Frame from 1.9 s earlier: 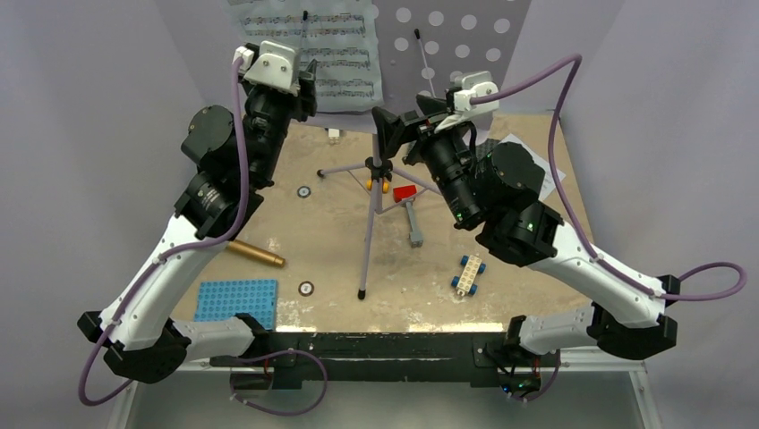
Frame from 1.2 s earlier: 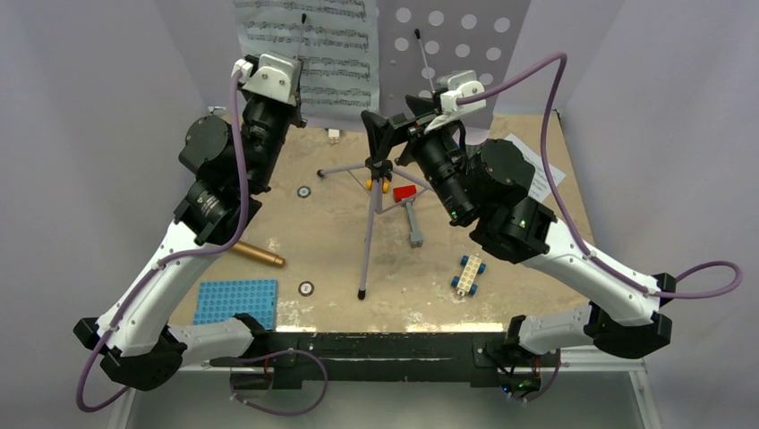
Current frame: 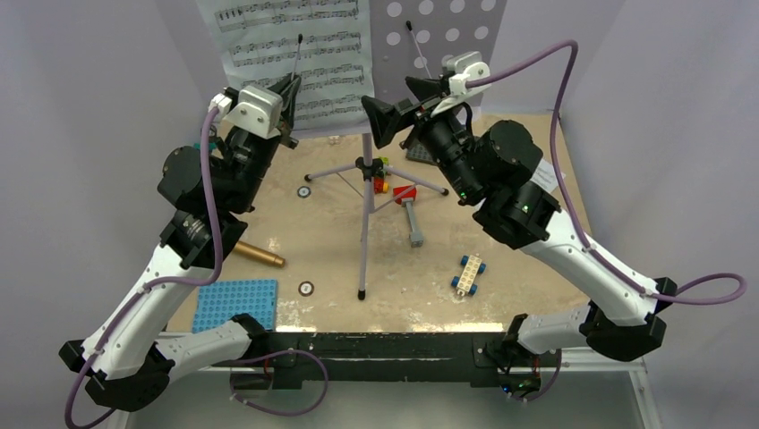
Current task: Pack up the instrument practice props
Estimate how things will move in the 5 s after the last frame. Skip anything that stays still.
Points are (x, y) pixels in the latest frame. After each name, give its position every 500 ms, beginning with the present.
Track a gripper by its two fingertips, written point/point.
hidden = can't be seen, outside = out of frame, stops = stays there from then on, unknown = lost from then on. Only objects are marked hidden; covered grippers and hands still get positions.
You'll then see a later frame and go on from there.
sheet music page: (292, 62) (288, 62) (285, 62) (271, 62) (313, 62) (374, 70) (414, 108) (417, 169) (392, 228) (439, 191) (482, 157)
robot's left gripper: (297, 74)/(297, 74) (298, 74)/(298, 74) (299, 75)/(299, 75) (299, 77)/(299, 77) (298, 77)/(298, 77) (293, 76)/(293, 77) (278, 68)/(312, 82) (201, 84)/(256, 100) (210, 124)/(259, 137) (225, 137)/(269, 148) (233, 145)/(274, 156)
robot's right gripper: (365, 95)/(407, 76) (357, 91)/(392, 74) (340, 98)/(368, 83) (352, 90)/(354, 89) (369, 101)/(369, 101) (440, 120)/(440, 120) (480, 158)/(480, 158) (442, 240)/(442, 240) (448, 246)/(448, 246) (486, 213)/(486, 213) (506, 177)/(506, 177)

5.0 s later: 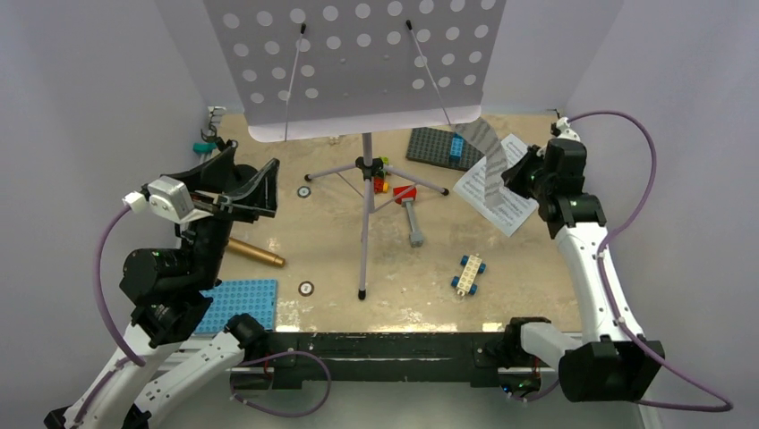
sheet music page: (486, 154) (498, 128) (500, 156) (500, 175) (505, 179) stops
robot's left gripper: (235, 146)/(276, 157) (260, 143)/(300, 154) (271, 157)/(307, 167) (279, 166)/(313, 175) (279, 177)/(313, 185) (290, 186)/(323, 188) (339, 172)/(367, 189) (352, 129)/(381, 145) (368, 113)/(386, 122) (368, 114)/(377, 117) (362, 129)/(370, 134)
robot's right gripper: (506, 174)/(506, 174) (507, 125)/(507, 125) (506, 188)/(506, 188) (516, 208)/(516, 208) (516, 194)/(533, 211) (470, 176)/(490, 183) (436, 223)/(453, 222) (433, 227)/(450, 224) (430, 229)/(447, 225) (430, 227)/(446, 223) (420, 232)/(434, 226)

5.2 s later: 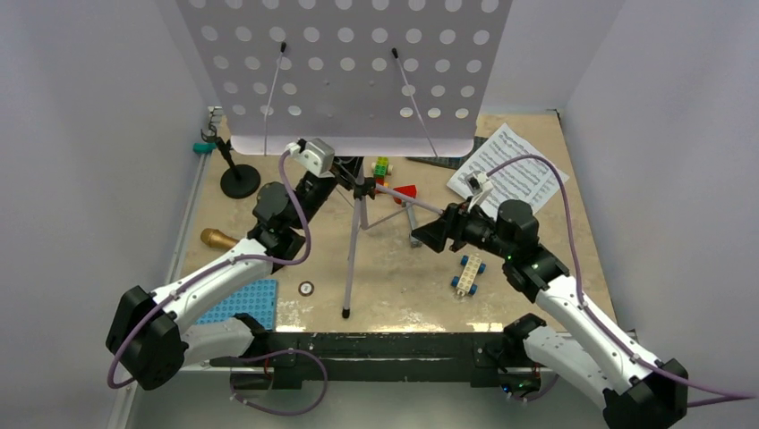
robot's right gripper: (412, 232)/(426, 226) (385, 218)/(401, 204) (364, 202)/(376, 189) (358, 197)/(366, 188) (360, 194)/(361, 194) (360, 197)/(361, 196) (365, 212)/(382, 193) (367, 256)/(382, 242) (377, 208)/(386, 214) (369, 196)/(372, 206) (367, 199)/(369, 205)

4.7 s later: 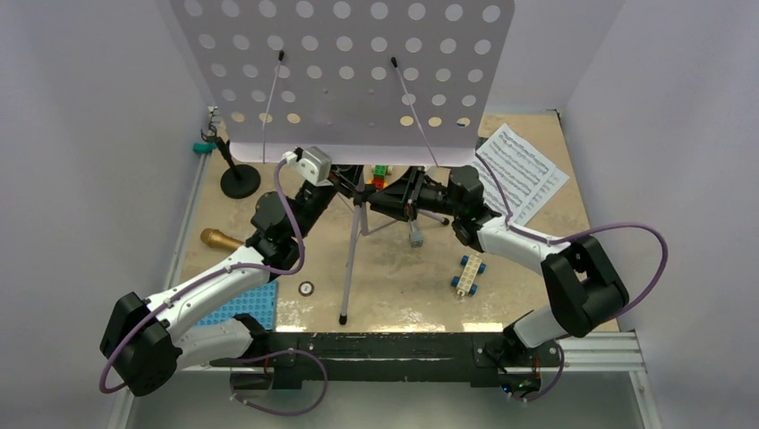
robot's right gripper: (368, 199)/(370, 206) (366, 198)/(369, 203) (369, 201)/(375, 201) (369, 191)/(373, 197) (369, 199)/(372, 202) (369, 198)/(369, 198) (363, 200)/(363, 200) (372, 214)/(385, 199) (371, 243)/(388, 234) (370, 198)/(375, 209) (367, 199)/(370, 205)

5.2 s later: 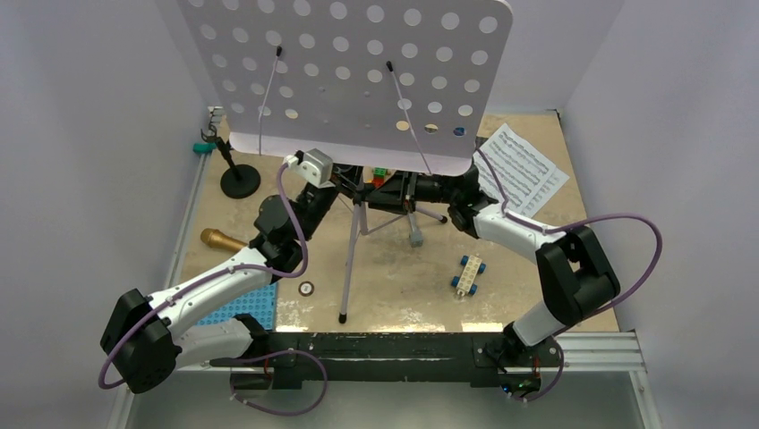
lilac perforated music stand: (349, 103) (347, 104) (349, 104) (354, 106) (356, 110) (355, 118) (352, 128) (352, 138) (351, 146) (351, 148) (356, 144)
robot's left gripper: (363, 144)/(370, 149) (362, 145)/(369, 150) (364, 146)/(371, 150) (367, 147)/(374, 151) (370, 152)/(377, 156) (368, 166)/(375, 170) (369, 175)/(377, 179) (370, 184)/(378, 189) (370, 192)/(378, 198) (368, 197)/(378, 204) (362, 199)/(377, 208)
robot's right gripper: (365, 199)/(368, 204) (367, 198)/(367, 199) (369, 198)/(369, 198) (380, 225)/(396, 213) (401, 243)/(417, 233) (399, 243)/(416, 230) (381, 230)/(397, 212) (384, 227)/(400, 208) (380, 212)/(399, 188) (379, 211)/(398, 186) (376, 206)/(396, 179)

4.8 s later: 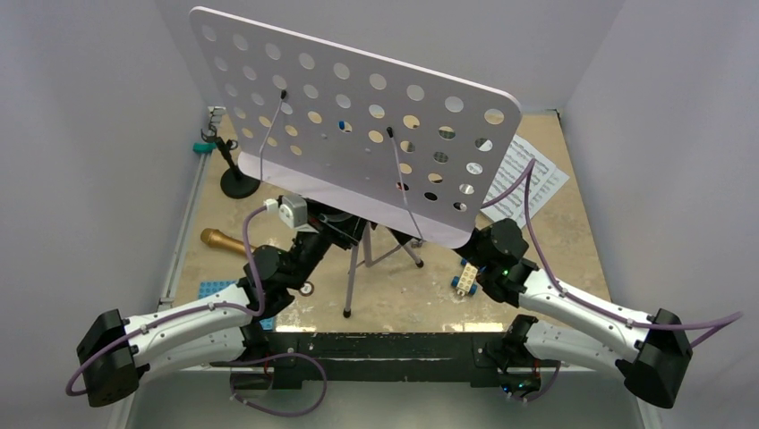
lilac perforated music stand: (355, 145) (358, 142) (360, 140) (366, 137) (379, 137) (393, 142) (406, 148) (418, 152) (417, 154) (423, 158) (425, 161)
robot's left gripper: (364, 198)/(378, 207) (355, 206)/(371, 216) (361, 247)/(376, 257) (356, 245)/(372, 256) (328, 237)/(349, 248) (355, 231)/(381, 251) (383, 226)/(402, 245) (354, 208)/(380, 233) (376, 228)/(399, 254) (380, 221)/(401, 249) (381, 222)/(399, 253)
robot's right gripper: (377, 207)/(397, 182) (361, 199)/(381, 172) (350, 195)/(369, 169) (353, 180)/(357, 174) (369, 183)/(373, 176) (373, 188)/(376, 181) (387, 198)/(389, 192) (388, 199)/(390, 192) (388, 199)/(390, 192) (389, 202)/(392, 195) (390, 206)/(392, 198)

